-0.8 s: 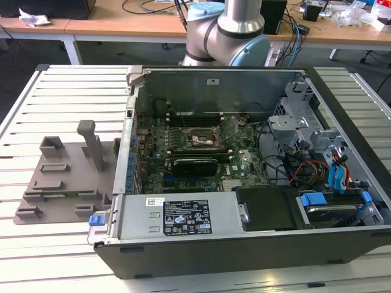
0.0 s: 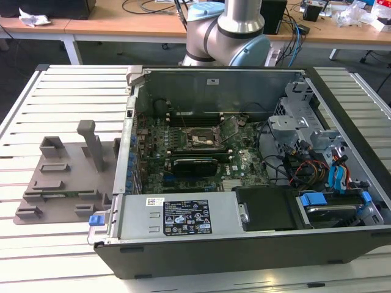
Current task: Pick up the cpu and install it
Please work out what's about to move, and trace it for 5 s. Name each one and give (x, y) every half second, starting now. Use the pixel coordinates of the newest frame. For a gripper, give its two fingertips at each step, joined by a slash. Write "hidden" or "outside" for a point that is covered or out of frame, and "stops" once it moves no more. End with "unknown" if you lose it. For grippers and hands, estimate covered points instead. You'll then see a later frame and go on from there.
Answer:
silver square CPU: hidden hidden hidden hidden hidden hidden (0, 78) (0, 85) (7, 92) (19, 99) (38, 102)
gripper: outside outside outside outside outside (5, 70)/outside (16, 82)/outside (21, 88)/outside (26, 94)/outside (39, 103)/(8, 105) (58, 105)/(28, 107)

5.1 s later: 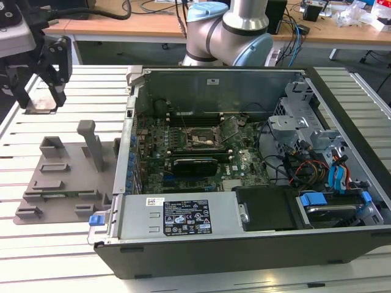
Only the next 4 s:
silver square CPU: (42, 102) (55, 104) (68, 105) (79, 105) (94, 105) (110, 106) (122, 106) (134, 106) (142, 106)
gripper: (60, 105)/(30, 107) (72, 106)/(43, 108) (84, 107)/(55, 109) (95, 107)/(66, 109) (112, 108)/(84, 109) (125, 108)/(97, 109) (142, 108)/(114, 110) (150, 108)/(122, 110) (159, 108)/(132, 110)

